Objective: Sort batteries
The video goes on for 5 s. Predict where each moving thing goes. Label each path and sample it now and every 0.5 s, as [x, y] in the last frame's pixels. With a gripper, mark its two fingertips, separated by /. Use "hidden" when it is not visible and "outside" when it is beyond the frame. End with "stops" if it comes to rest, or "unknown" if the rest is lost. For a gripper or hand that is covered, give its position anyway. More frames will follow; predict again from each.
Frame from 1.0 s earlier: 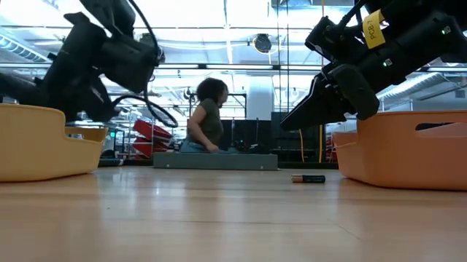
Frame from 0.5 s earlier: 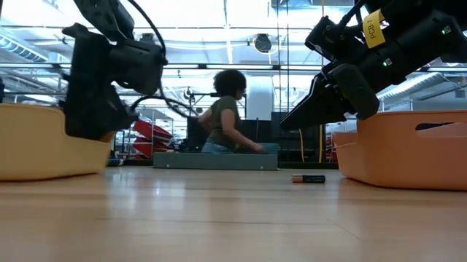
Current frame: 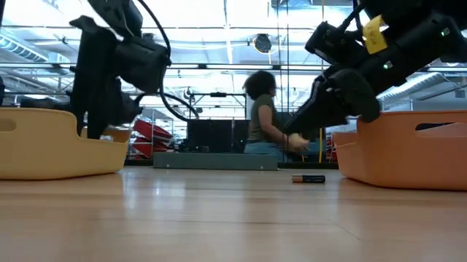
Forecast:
robot's left gripper: [91, 147]/[73, 152] [128, 105]/[120, 113] [163, 70]/[160, 73] [170, 64]/[170, 66] [173, 61]/[172, 62] [171, 78]/[170, 78] [144, 82]/[143, 81] [132, 77]/[131, 72] [132, 75]/[128, 69] [129, 82]/[123, 74] [129, 81]/[123, 75]
robot's right gripper: [283, 128]/[284, 125] [285, 136]/[282, 136] [305, 177]/[301, 175] [300, 187]/[300, 187] [343, 105]/[343, 105] [409, 169]/[405, 168] [348, 89]/[347, 94] [336, 51]/[335, 58] [345, 48]/[343, 53] [343, 59]/[342, 65] [343, 62]/[342, 68]

